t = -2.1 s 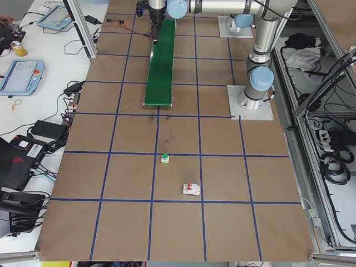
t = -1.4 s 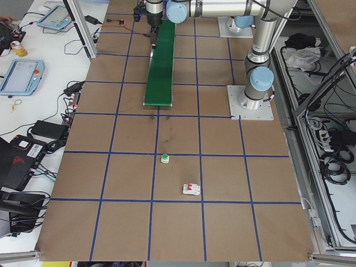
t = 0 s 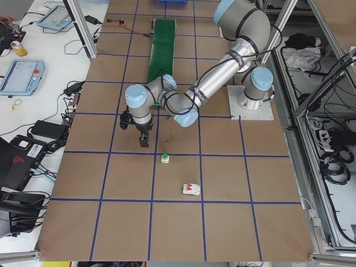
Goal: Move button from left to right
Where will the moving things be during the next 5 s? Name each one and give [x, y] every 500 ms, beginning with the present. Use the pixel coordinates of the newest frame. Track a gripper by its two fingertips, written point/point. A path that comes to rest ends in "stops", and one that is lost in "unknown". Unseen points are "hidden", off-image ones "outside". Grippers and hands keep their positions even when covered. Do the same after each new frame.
white push button with green cap: [165, 159] [165, 159] [165, 159] [166, 159] [167, 158] [161, 134] [158, 114] [155, 99] [153, 83] stops
black two-finger gripper: [144, 147]/[145, 144] [152, 164]/[153, 160] [157, 165]/[158, 161] [162, 165]/[162, 161] [165, 163]/[165, 159] [159, 137]/[159, 133] [155, 116]/[156, 113] [153, 100]/[153, 97] [150, 84]/[151, 82] [152, 84]/[153, 81] [154, 84]/[154, 81]

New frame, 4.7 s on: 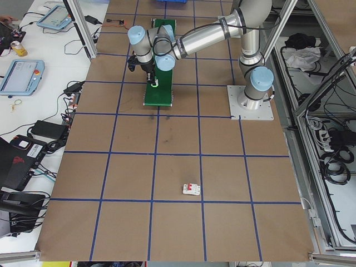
white push button with green cap: [155, 83] [155, 82] [156, 81] [157, 75] [158, 68] [158, 61] [159, 55] [159, 49] [160, 44] [160, 40] [161, 35]
black two-finger gripper: [153, 85]/[154, 82] [154, 84]/[155, 81] [155, 83]/[156, 80] [160, 65]/[160, 62] [164, 47]/[164, 43] [165, 39]/[165, 37] [164, 39]/[164, 37] [163, 39]/[163, 37] [161, 39]/[161, 37] stops

